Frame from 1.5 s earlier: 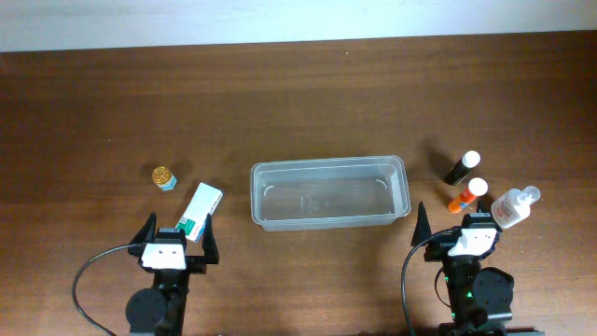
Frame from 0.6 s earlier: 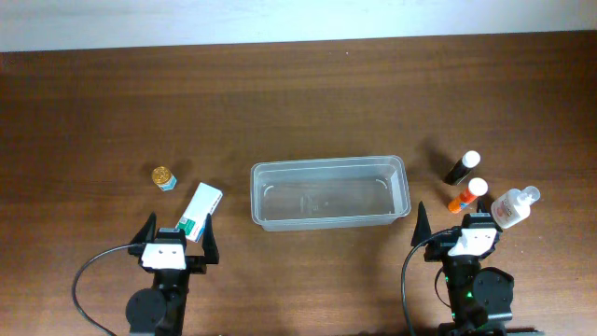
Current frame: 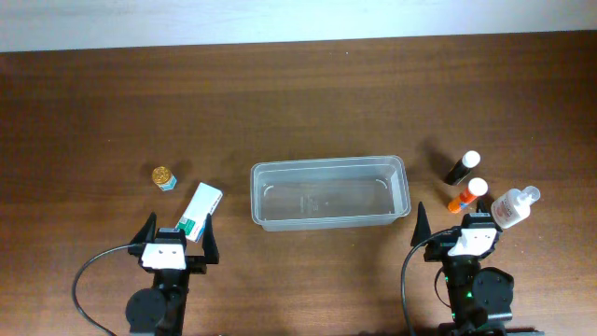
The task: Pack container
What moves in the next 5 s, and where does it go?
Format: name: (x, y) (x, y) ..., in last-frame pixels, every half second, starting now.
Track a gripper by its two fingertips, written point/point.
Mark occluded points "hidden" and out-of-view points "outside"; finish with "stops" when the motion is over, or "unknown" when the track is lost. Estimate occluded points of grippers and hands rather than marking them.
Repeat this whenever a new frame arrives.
orange tube with white cap: (467, 195) (467, 195) (467, 195) (467, 195) (467, 195) (464, 196) (464, 196) (464, 196) (463, 197) (461, 198) (443, 168)
robot's left gripper: (157, 214)/(207, 215) (153, 218)/(204, 218) (154, 198)/(205, 198) (164, 200)/(213, 199) stops
robot's right gripper: (422, 203)/(472, 202) (425, 205)/(475, 206) (459, 179)/(513, 191) (449, 193)/(485, 204) (460, 197)/(473, 201) (463, 198)/(470, 200) (458, 159)/(466, 159) (462, 184)/(489, 189) (451, 191)/(472, 196) (457, 195)/(463, 196) (444, 159)/(450, 159)

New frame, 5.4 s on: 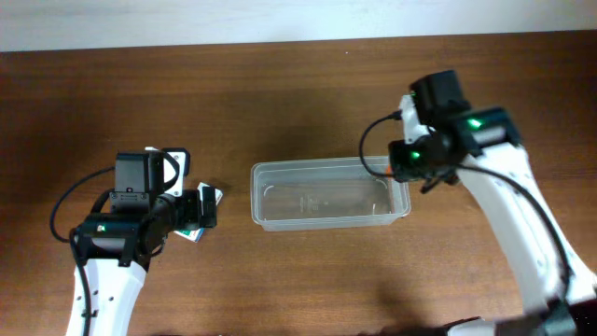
orange tube with white cap: (400, 165) (390, 175) (391, 177) (391, 177) (391, 177) (391, 177) (391, 177) (391, 177) (391, 177) hidden (393, 178)
dark bottle with white cap: (462, 168) (462, 168) (462, 168) (462, 168) (462, 168) (463, 169) (465, 172) (438, 178) hidden hidden (391, 203)
robot's right gripper: (399, 167)/(404, 166) (385, 175)/(390, 175) (382, 168)/(405, 165) (457, 143)/(495, 151) (459, 153)/(493, 163) (465, 160)/(479, 164) (467, 164)/(474, 166) (441, 178)/(450, 178) (393, 193)/(400, 192) (386, 203)/(398, 201) (409, 160)/(449, 160)

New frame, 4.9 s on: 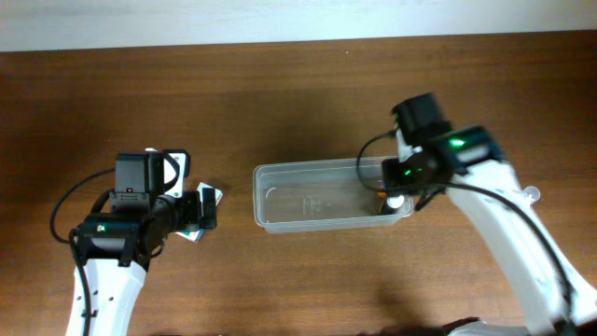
white bottle with clear cap: (514, 207) (514, 207) (514, 207) (511, 206) (499, 209) (427, 187) (379, 172) (372, 173) stops
robot's left gripper: (164, 203)/(213, 202) (164, 203)/(213, 202) (164, 203)/(213, 202) (164, 203)/(213, 202) (164, 203)/(213, 202) (164, 203)/(213, 202) (164, 203)/(213, 202) (164, 203)/(213, 202) (164, 203)/(213, 202) (166, 204)/(214, 203) (187, 212)/(227, 212)
robot's right gripper: (392, 179)/(423, 177) (507, 164)/(547, 185) (503, 188)/(532, 207) (512, 194)/(521, 200) (502, 194)/(508, 198) (426, 168)/(434, 167) (378, 160)/(385, 159) (365, 158)/(372, 157) (362, 168)/(379, 164) (467, 131)/(520, 142) (476, 154)/(524, 172)

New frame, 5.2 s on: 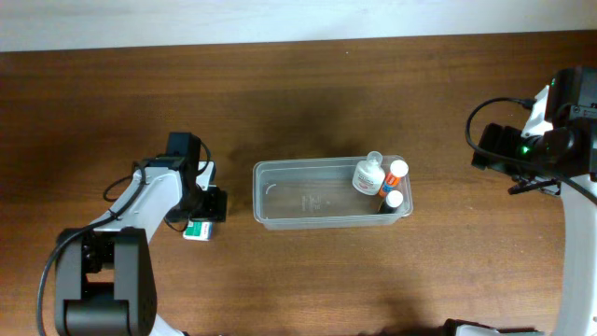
white and green box: (201, 213) (204, 214) hidden (297, 201) stops
small jar with gold lid: hidden hidden (164, 178) (164, 178) (164, 178) (164, 178) (166, 180) (197, 175) (242, 163) hidden hidden
robot's left gripper: (192, 215)/(222, 215) (197, 215)/(212, 215) (273, 175)/(285, 187) (292, 191)/(303, 205) (198, 145)/(246, 164) (135, 181)/(179, 172) (156, 182)/(185, 176) (169, 184)/(186, 180) (291, 169)/(307, 178) (313, 172)/(339, 188) (232, 122)/(279, 135)
robot's right gripper: (476, 154)/(523, 172) (476, 154)/(523, 172) (476, 154)/(523, 172) (476, 154)/(523, 172) (475, 155)/(523, 171) (475, 154)/(523, 171) (475, 156)/(523, 172) (475, 157)/(523, 173) (475, 157)/(523, 173) (474, 158)/(523, 174) (439, 143)/(491, 148)

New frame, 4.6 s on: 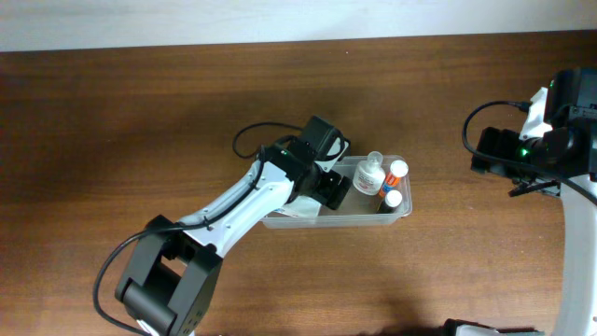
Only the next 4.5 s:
robot's left gripper: (308, 171)/(343, 191) (198, 120)/(248, 127) (136, 172)/(196, 174) (146, 263)/(200, 265) (146, 263)/(200, 265) (146, 263)/(200, 265) (146, 263)/(200, 265) (143, 248)/(195, 244) (149, 217)/(198, 213) (149, 217)/(198, 213)
robot's right gripper: (474, 158)/(523, 174) (424, 140)/(475, 142) (460, 168)/(524, 168) (432, 246)/(484, 246) (427, 232)/(478, 228) (418, 204)/(467, 200) stops

